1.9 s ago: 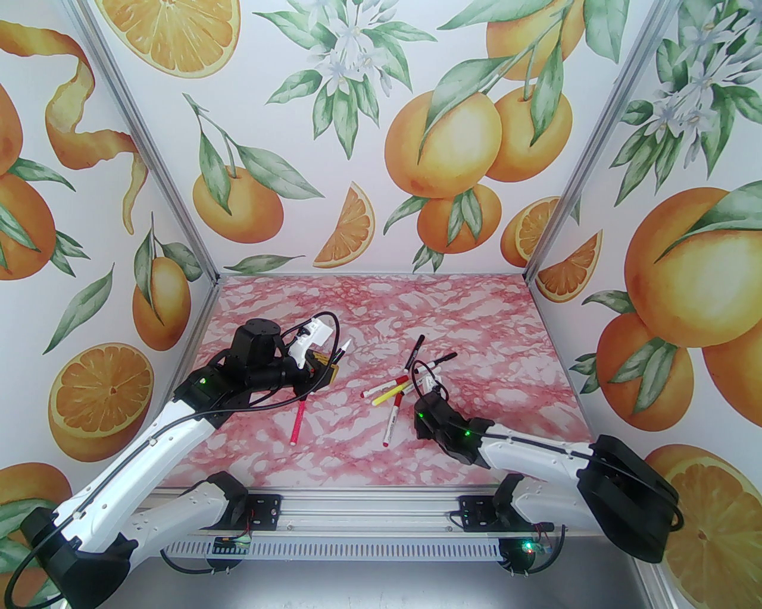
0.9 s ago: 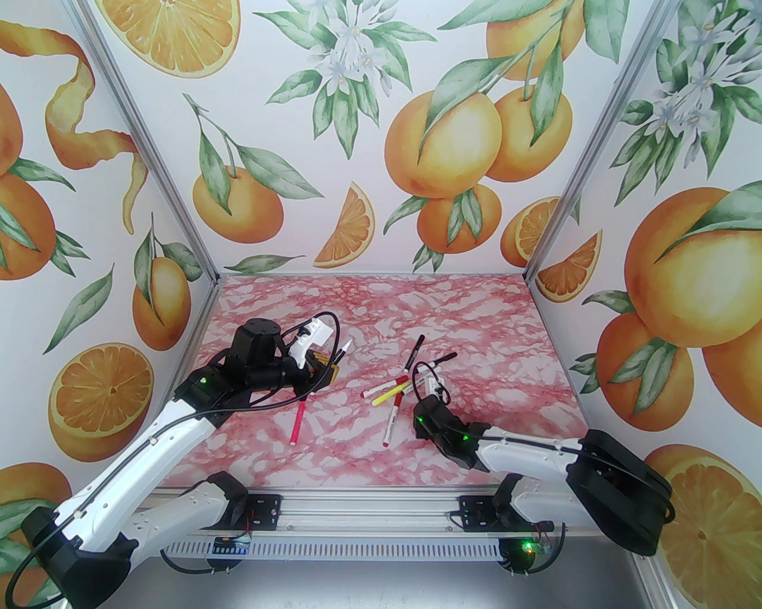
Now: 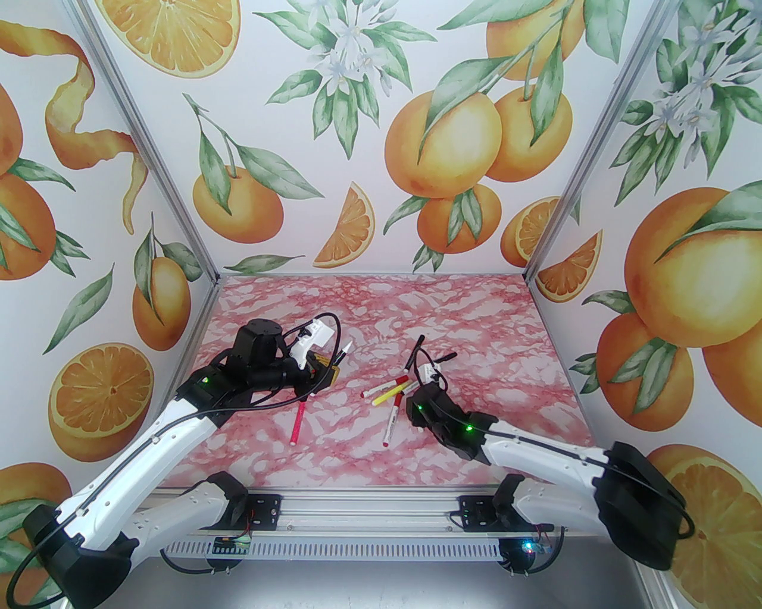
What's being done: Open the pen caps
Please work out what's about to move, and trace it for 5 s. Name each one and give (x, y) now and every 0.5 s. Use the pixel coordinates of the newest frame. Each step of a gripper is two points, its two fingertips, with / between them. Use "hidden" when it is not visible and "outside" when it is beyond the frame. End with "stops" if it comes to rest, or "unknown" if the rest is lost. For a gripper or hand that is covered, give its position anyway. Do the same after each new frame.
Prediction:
black pen: (332, 365) (322, 387) (313, 408) (311, 414) stops
left gripper: (332, 362)/(338, 370) (321, 384)/(328, 389) (309, 407)/(318, 409) (307, 414)/(316, 415) (307, 416)/(316, 417) (306, 417)/(317, 419) (307, 413)/(322, 414) (324, 403)/(339, 406) (363, 405)/(378, 410) (386, 415)/(399, 422) (389, 417)/(399, 423)
right gripper: (407, 413)/(418, 409) (400, 417)/(406, 408) (393, 421)/(394, 407) (392, 422)/(392, 407) (392, 422)/(392, 407) (391, 422)/(391, 406) (389, 421)/(390, 406) (389, 421)/(390, 406) (406, 425)/(406, 409) (421, 430)/(423, 415) (426, 431)/(427, 416)

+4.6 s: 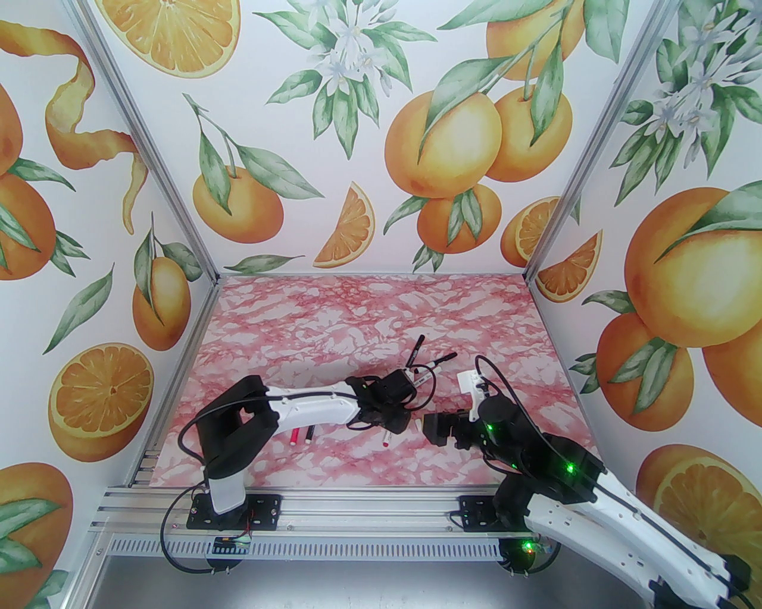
left gripper: (389, 416)/(402, 423) (389, 417)/(398, 423) (396, 413)/(403, 418) (398, 409)/(405, 413) (394, 406)/(401, 411) (391, 403)/(397, 408) (393, 404)/(399, 410) (396, 406)/(402, 412) (397, 406)/(403, 412) (398, 405)/(405, 411) (403, 403)/(410, 409)
right gripper: (424, 431)/(425, 416) (427, 431)/(428, 415) (429, 431)/(430, 417) (424, 422)/(426, 408) (415, 407)/(419, 393) (406, 391)/(411, 377) (402, 385)/(408, 372) (403, 385)/(409, 372) (405, 385)/(411, 372) (406, 384)/(413, 371) (411, 384)/(417, 372)

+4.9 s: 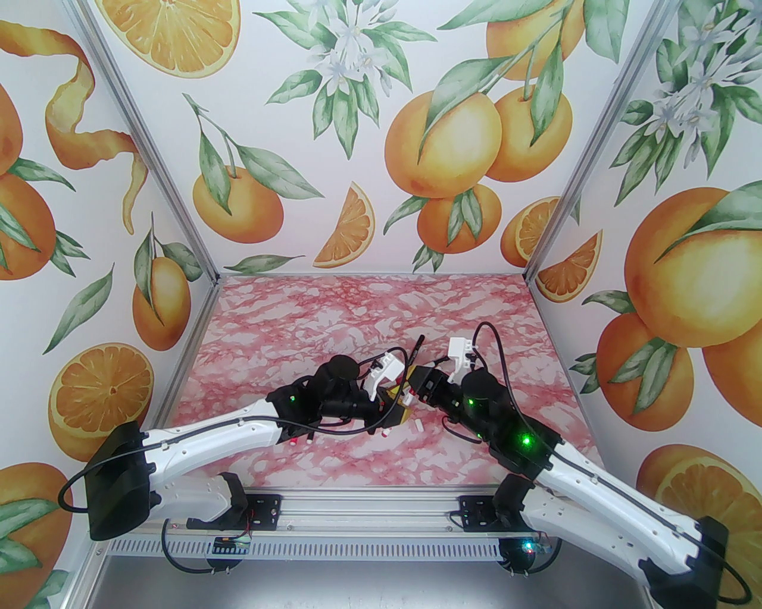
white marker with red end: (400, 413) (407, 411) (411, 407) (404, 425) (386, 423) (377, 413) (375, 412) (377, 412) stops
left gripper: (401, 403)/(408, 409) (408, 402)/(415, 410) (413, 399)/(420, 407) (405, 417)/(412, 426) (387, 415)/(395, 422) (379, 405)/(386, 411) (377, 403)/(384, 409) (378, 404)/(385, 410) stops
right gripper: (408, 384)/(416, 371) (419, 385)/(425, 375) (427, 381)/(432, 373) (441, 359)/(445, 351) (443, 356)/(448, 349) (434, 401)/(441, 397) (431, 422)/(438, 419) (426, 425)/(433, 423) (421, 426)/(428, 425) stops

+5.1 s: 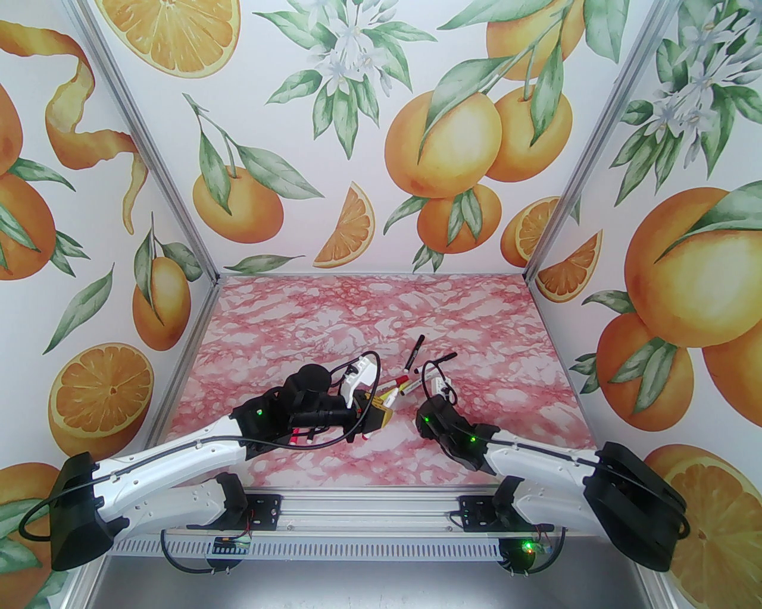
white marker with red end: (381, 415) (358, 409) (336, 412) (328, 418) stops
left gripper: (382, 407)/(389, 413) (357, 403)/(366, 407) (334, 410)/(342, 412) (325, 417)/(333, 419) (323, 417)/(331, 420) (339, 408)/(349, 412) (355, 399)/(368, 405) (373, 389)/(386, 397) (385, 381)/(393, 391) (382, 381)/(389, 390) (380, 378)/(386, 385)
right gripper: (417, 426)/(431, 425) (412, 416)/(418, 404) (405, 424)/(407, 410) (406, 427)/(409, 413) (408, 428)/(410, 414) (408, 426)/(409, 412) (407, 425)/(408, 411) stops

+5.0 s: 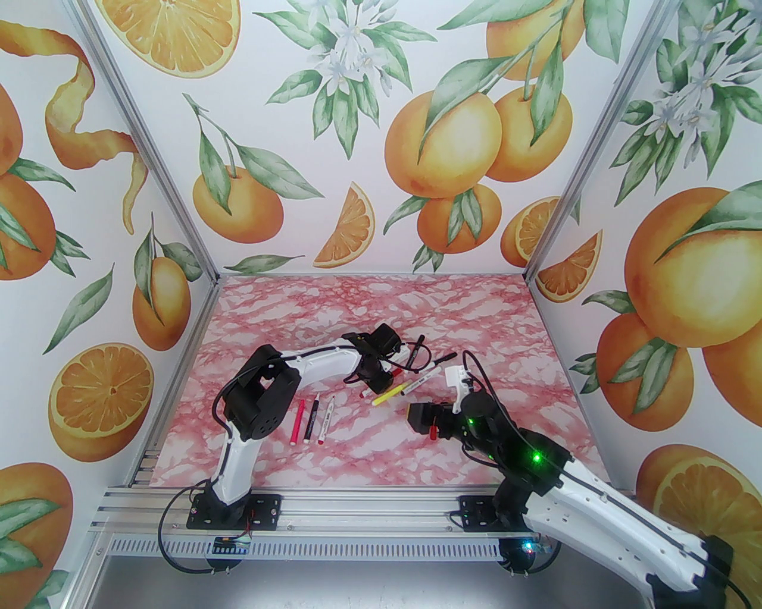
white marker with red end: (379, 384) (372, 375) (371, 382) (381, 402) (387, 408) (391, 412) (394, 415) (397, 414) (398, 414) (403, 415) (413, 412)
red cap: (396, 372) (390, 359) (387, 361) (395, 377) (400, 383) (404, 387) (406, 390) (409, 391) (412, 391) hidden hidden
left gripper: (380, 378)/(386, 385) (372, 369)/(379, 376) (369, 375)/(376, 381) (379, 393)/(386, 399) (386, 397)/(393, 403) (390, 401)/(397, 407) (393, 404)/(400, 410) (396, 406)/(403, 412) (398, 407)/(405, 413) (403, 408)/(410, 415) (413, 405)/(420, 413)
right gripper: (408, 420)/(411, 406) (414, 415)/(417, 400) (418, 404)/(424, 389) (407, 390)/(413, 376) (398, 385)/(404, 371) (396, 385)/(402, 371) (398, 385)/(404, 372) (402, 385)/(408, 371) (402, 385)/(408, 371) (407, 388)/(413, 376) (420, 387)/(425, 378)

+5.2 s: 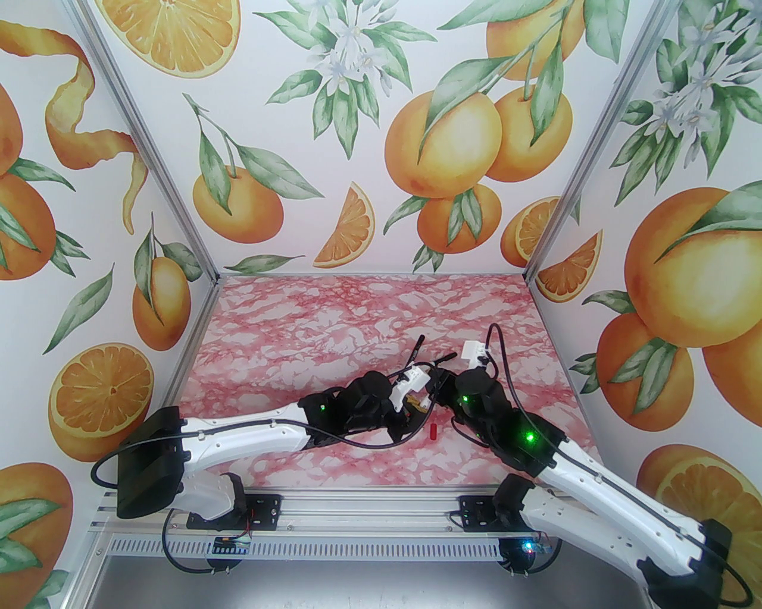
white marker with red end: (418, 410) (418, 404) (402, 428) (386, 411) (376, 405) (376, 406) (376, 408) (379, 409) (379, 409) (376, 409) (363, 407)
left gripper: (418, 403)/(425, 412) (419, 398)/(426, 407) (401, 422)/(408, 431) (385, 406)/(393, 413) (376, 400)/(385, 405) (376, 401)/(384, 406) (376, 403)/(385, 408) (377, 404)/(386, 409) (378, 404)/(386, 409) (375, 404)/(383, 409) (361, 403)/(369, 407)
right gripper: (426, 385)/(431, 377) (429, 377)/(433, 369) (438, 351)/(442, 343) (439, 386)/(444, 379) (440, 422)/(447, 418) (440, 430)/(447, 428) (439, 433)/(446, 432) stops

